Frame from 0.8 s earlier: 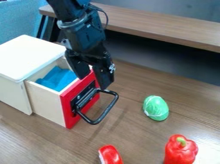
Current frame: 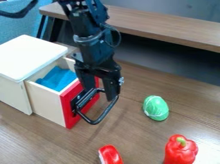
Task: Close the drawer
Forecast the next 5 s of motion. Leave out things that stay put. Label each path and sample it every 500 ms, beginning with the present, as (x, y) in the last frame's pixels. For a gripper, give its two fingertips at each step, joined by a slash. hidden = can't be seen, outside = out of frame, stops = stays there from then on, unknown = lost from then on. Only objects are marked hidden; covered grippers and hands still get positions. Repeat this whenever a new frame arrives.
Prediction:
red-fronted wooden drawer with black handle: (60, 90) (60, 90) (60, 90) (53, 87) (47, 84) (41, 82) (38, 81) (35, 79) (34, 79) stops
black robot gripper: (90, 90)/(111, 100) (94, 96)/(116, 107) (93, 96)/(116, 108) (83, 94)/(105, 104) (73, 92)/(93, 101) (64, 90)/(83, 99) (60, 88)/(80, 97) (56, 87)/(76, 95) (54, 86)/(73, 93) (54, 86)/(74, 95) (54, 88)/(75, 98)

